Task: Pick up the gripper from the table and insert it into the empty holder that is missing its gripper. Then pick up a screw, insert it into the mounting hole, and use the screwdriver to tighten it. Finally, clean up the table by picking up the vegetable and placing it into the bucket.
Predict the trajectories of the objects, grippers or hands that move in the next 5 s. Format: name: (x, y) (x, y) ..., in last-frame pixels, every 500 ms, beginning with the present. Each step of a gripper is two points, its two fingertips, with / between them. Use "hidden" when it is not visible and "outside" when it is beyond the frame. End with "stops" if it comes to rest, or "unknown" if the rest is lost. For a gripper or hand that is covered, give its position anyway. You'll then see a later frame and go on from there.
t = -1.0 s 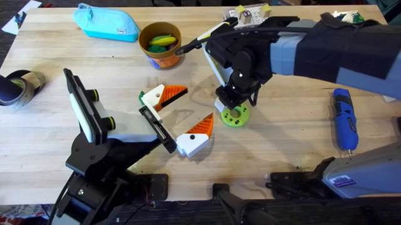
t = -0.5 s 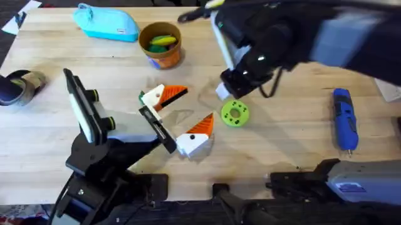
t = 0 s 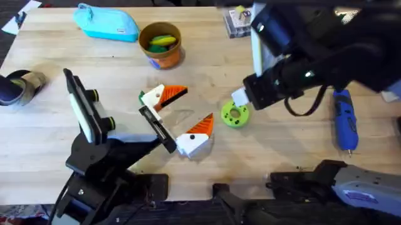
left gripper: (187, 89)/(212, 113) (187, 89)/(212, 113) (187, 89)/(212, 113) (187, 89)/(212, 113) (187, 89)/(212, 113) (187, 89)/(212, 113) (187, 89)/(212, 113) (200, 101)/(220, 133) (206, 108)/(223, 142) stops
right gripper: (246, 99)/(256, 96) (239, 114)/(249, 111) (234, 121)/(242, 118) (235, 121)/(240, 119) (236, 121)/(239, 120) (235, 114)/(238, 113) (232, 79)/(236, 77) (215, 84)/(219, 83) (199, 96)/(203, 94) (188, 98)/(191, 96) (181, 100)/(185, 98)

